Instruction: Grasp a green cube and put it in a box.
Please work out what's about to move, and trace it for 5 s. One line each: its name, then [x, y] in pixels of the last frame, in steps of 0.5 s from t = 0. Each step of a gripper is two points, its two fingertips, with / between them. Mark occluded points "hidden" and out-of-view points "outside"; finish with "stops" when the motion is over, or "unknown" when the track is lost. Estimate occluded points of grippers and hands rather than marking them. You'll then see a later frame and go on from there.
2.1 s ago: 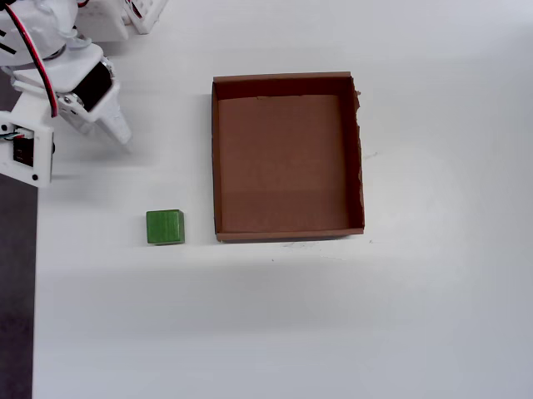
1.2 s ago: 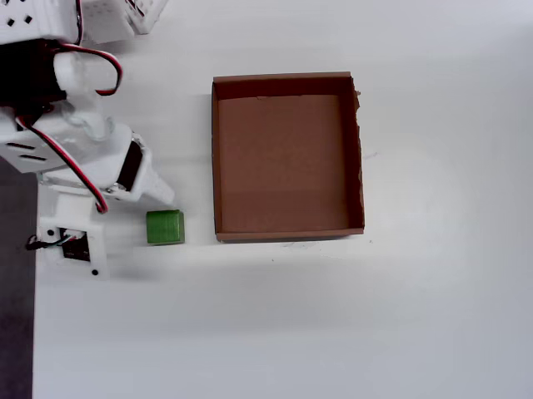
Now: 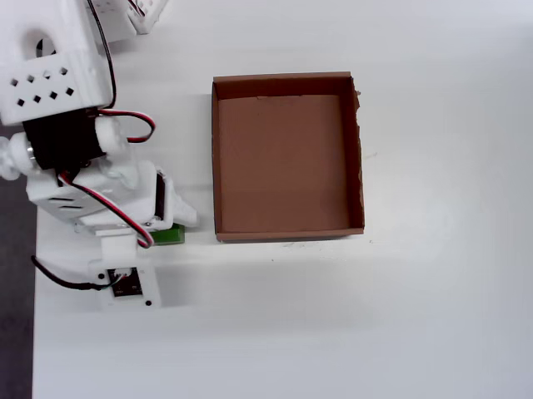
green cube: [165, 227] [165, 227] [164, 227] [161, 226] [176, 213] [210, 185] [255, 165] [285, 163] [293, 152] [287, 146] [286, 146]
white gripper: [197, 224]/[135, 224] [192, 225]/[137, 226] [188, 226]/[139, 228] [183, 224]/[143, 228] [198, 212]/[157, 218] [232, 185]/[191, 193] [275, 161]/[237, 173] [304, 157]/[268, 170] [311, 147]/[276, 160] [305, 142]/[266, 156] [230, 162]/[181, 163]

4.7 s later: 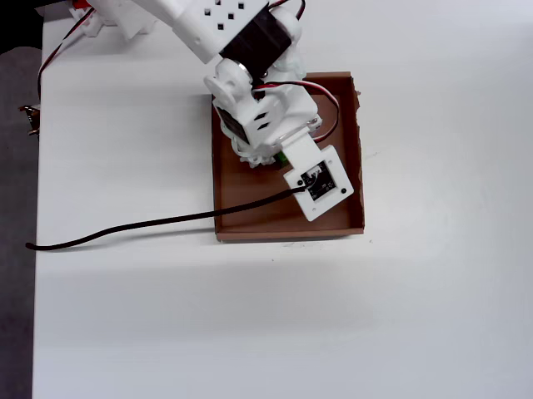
white gripper: [305, 142]/[263, 157] [180, 175]/[127, 167] [140, 125]/[104, 110] [131, 119]/[98, 103] [130, 124]/[97, 109] [129, 128]/[97, 113] stops

